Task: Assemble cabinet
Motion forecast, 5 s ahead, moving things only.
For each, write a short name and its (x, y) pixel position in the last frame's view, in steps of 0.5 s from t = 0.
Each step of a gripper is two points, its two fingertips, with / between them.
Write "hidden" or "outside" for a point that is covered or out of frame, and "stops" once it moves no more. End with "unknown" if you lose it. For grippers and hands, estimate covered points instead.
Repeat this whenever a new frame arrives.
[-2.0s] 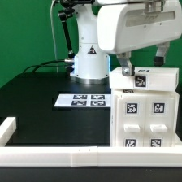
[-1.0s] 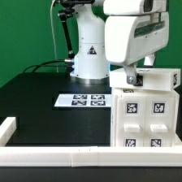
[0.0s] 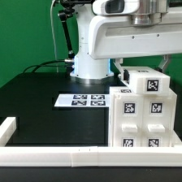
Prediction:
white cabinet top block: (146, 80) (141, 80) (141, 80) (144, 79) (147, 79) (148, 79) (141, 80) stops
gripper: (127, 79)/(155, 77) (127, 77)/(156, 78) (130, 76)/(157, 80) (138, 76)/(159, 81) (143, 76)/(158, 81) (149, 75)/(152, 82) (153, 75)/(151, 82) (157, 67)/(155, 74) (153, 67)/(160, 74) (144, 68)/(173, 72) (135, 70)/(177, 70)

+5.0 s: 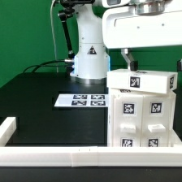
gripper: (135, 70)/(177, 70) (132, 71)/(174, 69) (132, 73)/(166, 68) (135, 77)/(155, 69) (133, 82)/(148, 73) (133, 81)/(145, 75) (126, 80)/(149, 76) (126, 79)/(155, 77) (128, 77)/(157, 78) (135, 75)/(159, 79) (140, 74)/(157, 79)

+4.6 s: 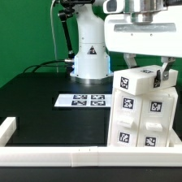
white cabinet top block: (144, 80) (146, 80) (147, 79) (141, 81) (139, 82) stops
white cabinet body with two doors: (142, 119) (141, 119) (140, 119) (139, 120) (137, 121) stops
gripper: (136, 75)/(159, 79) (142, 74)/(157, 79) (145, 74)/(149, 80) (145, 75)/(140, 81) (150, 71)/(144, 78) (150, 67)/(148, 73) (140, 70)/(163, 75) (135, 71)/(172, 73) (129, 73)/(172, 71) (128, 75)/(167, 70) (127, 78)/(156, 71)

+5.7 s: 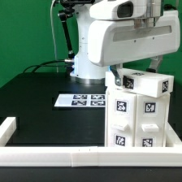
white cabinet top block: (139, 82) (140, 83) (141, 83) (140, 83) (139, 83) (142, 82) (146, 81) (146, 80) (145, 81) (136, 81) (134, 81)
white cabinet body with two doors: (137, 121) (136, 120) (138, 120) (138, 120) (139, 120) (140, 120) (141, 120) (140, 119) (139, 118) (133, 119) (132, 119)
gripper: (123, 84)/(148, 78) (123, 83)/(148, 79) (125, 81)/(154, 81) (127, 80)/(155, 82) (129, 79)/(154, 83) (137, 78)/(151, 83) (144, 78)/(149, 83) (150, 77)/(146, 83) (153, 77)/(146, 82) (156, 75)/(148, 82) (161, 64)/(156, 70)

